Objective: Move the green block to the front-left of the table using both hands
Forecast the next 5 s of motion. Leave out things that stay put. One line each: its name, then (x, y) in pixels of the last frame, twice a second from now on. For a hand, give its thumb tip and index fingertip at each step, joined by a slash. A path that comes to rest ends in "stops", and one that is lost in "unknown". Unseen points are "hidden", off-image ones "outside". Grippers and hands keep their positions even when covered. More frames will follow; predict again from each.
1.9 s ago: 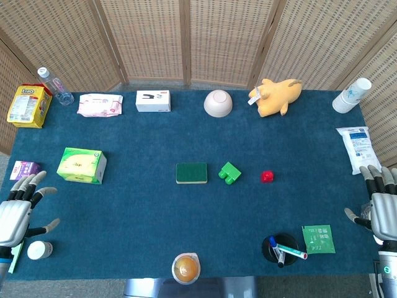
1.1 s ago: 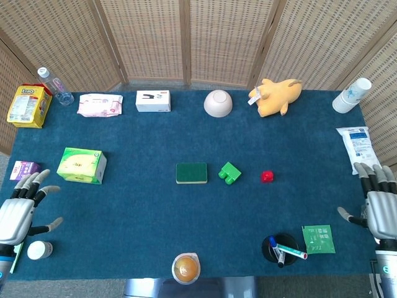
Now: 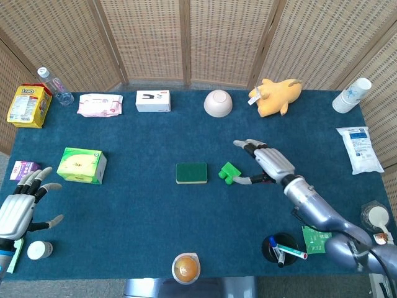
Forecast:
green toy block: (230, 173) (230, 173) (230, 173) (229, 177) (224, 186) (223, 190) (223, 190) (222, 192) (218, 211) (217, 215) (217, 215)
right robot hand: (234, 179)/(234, 142) (219, 178)/(221, 148) (221, 184)/(224, 157) (224, 192)/(226, 165) (227, 211)/(227, 181) (226, 218)/(224, 185) (221, 205)/(220, 174) (218, 207)/(216, 177) (213, 228)/(209, 197) (221, 225)/(210, 187) (235, 216)/(207, 183)

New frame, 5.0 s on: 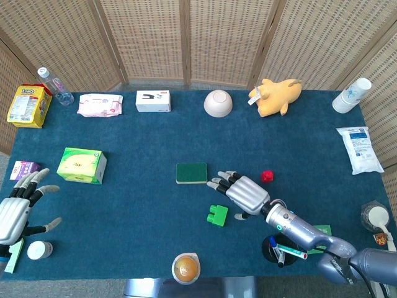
green toy block: (217, 215) (217, 215) (217, 215) (217, 216) (215, 216) (212, 216) (210, 215) (210, 215) (210, 215) (207, 215) (197, 215)
left robot hand: (61, 219)/(59, 188) (60, 219)/(58, 189) (60, 220)/(58, 189) (60, 220)/(57, 189) (57, 221)/(54, 190) (54, 221)/(51, 190) (51, 222)/(48, 191) (58, 221)/(55, 190) (61, 221)/(58, 190) (58, 221)/(55, 189) (54, 221)/(50, 190)
right robot hand: (235, 216)/(207, 183) (236, 218)/(205, 191) (235, 218)/(202, 195) (232, 221)/(197, 201) (224, 223)/(189, 203) (213, 225)/(177, 204) (200, 228)/(165, 207) (221, 218)/(184, 197) (228, 214)/(192, 196) (218, 217)/(182, 199) (206, 221)/(170, 201)

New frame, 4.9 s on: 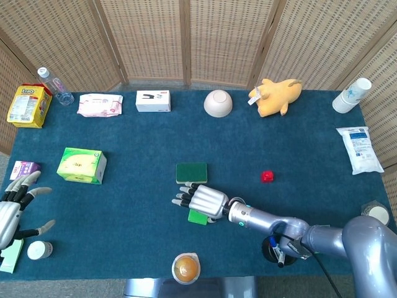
green toy block: (198, 215) (191, 215) (191, 215) (191, 215) (191, 215) (191, 215) (191, 215) (191, 215) (191, 215) (190, 215) (188, 217)
left robot hand: (55, 221)/(51, 190) (50, 223)/(47, 191) (61, 222)/(61, 191) (81, 221)/(87, 190) (116, 222)/(130, 194) (148, 228)/(168, 205) (173, 236)/(194, 216) (182, 237)/(200, 220) (179, 235)/(195, 218) (179, 236)/(194, 220) (184, 243)/(198, 229)
right robot hand: (208, 220)/(172, 201) (197, 224)/(161, 204) (220, 204)/(191, 173) (252, 182)/(234, 144) (296, 170)/(291, 130) (331, 174)/(335, 133) (352, 183)/(362, 142) (361, 188)/(375, 146) (363, 189)/(379, 146) (364, 190)/(382, 146) (368, 192)/(388, 148)

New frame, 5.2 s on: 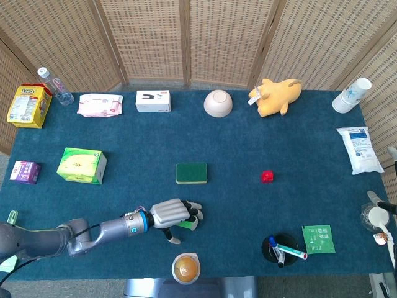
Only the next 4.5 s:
green toy block: (185, 219) (171, 225) (158, 230) (156, 233) (155, 235) (154, 237) (149, 248) (145, 253) stops
left robot hand: (180, 242)/(193, 230) (164, 248)/(177, 236) (149, 255)/(163, 241) (141, 262)/(155, 248) (142, 259)/(156, 243) (141, 260)/(155, 243) (133, 273)/(149, 258) (124, 282)/(141, 266) (120, 267)/(135, 249) (109, 243)/(121, 222)
right robot hand: (368, 192)/(389, 148) (367, 192)/(389, 147) (365, 192)/(388, 147) (365, 192)/(389, 147) (362, 193)/(385, 147) (362, 193)/(384, 147) (359, 193)/(382, 147) (357, 194)/(380, 148) (357, 197)/(380, 150) (358, 198)/(379, 151)

